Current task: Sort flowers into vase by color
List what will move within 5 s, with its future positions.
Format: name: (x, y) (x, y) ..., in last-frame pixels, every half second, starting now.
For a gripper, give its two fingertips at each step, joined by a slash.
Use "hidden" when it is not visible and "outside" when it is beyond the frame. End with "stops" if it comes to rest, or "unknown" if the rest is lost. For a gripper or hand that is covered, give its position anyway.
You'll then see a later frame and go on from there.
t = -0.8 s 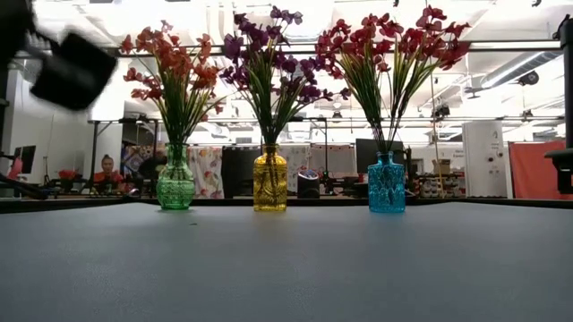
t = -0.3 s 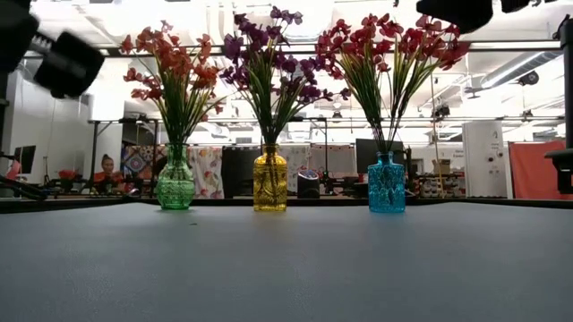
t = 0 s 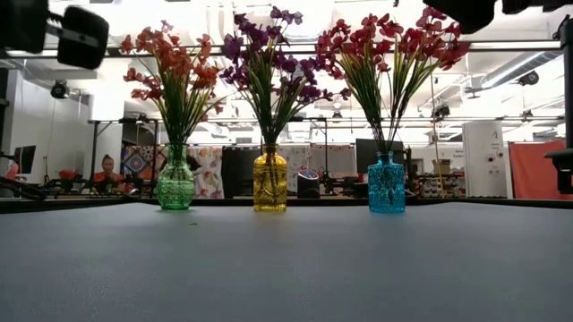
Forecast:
robot's left gripper: outside (53, 21)/(53, 21) (71, 51)/(71, 51) (108, 77)/(108, 77) (109, 87)/(109, 87) (109, 94)/(109, 94) (109, 100)/(109, 100) (109, 105)/(109, 105) (109, 112)/(109, 112) (108, 118)/(108, 118) (108, 123)/(108, 123)
robot's right gripper: outside (435, 3)/(413, 28) (448, 31)/(424, 53) (434, 27)/(424, 44) (426, 39)/(424, 58) (430, 36)/(426, 55) (450, 78)/(441, 91) (451, 80)/(440, 105) (470, 80)/(444, 103) stops

